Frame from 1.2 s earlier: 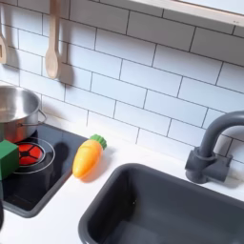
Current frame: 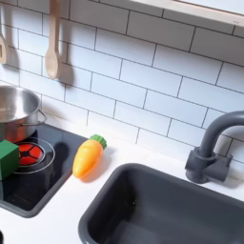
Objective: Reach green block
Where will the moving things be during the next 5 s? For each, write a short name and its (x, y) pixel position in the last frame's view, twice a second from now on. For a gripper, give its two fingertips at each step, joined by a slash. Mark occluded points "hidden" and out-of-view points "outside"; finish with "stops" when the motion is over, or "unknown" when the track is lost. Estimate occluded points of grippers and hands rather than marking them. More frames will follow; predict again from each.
gripper: outside outside outside outside outside outside outside outside outside/(1, 144) outside/(9, 145) outside/(10, 148)

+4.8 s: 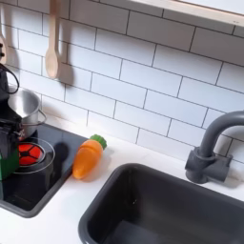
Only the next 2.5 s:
gripper: outside/(10, 146) outside/(10, 149) outside/(10, 153) outside/(14, 159) outside/(18, 165) outside/(19, 170)

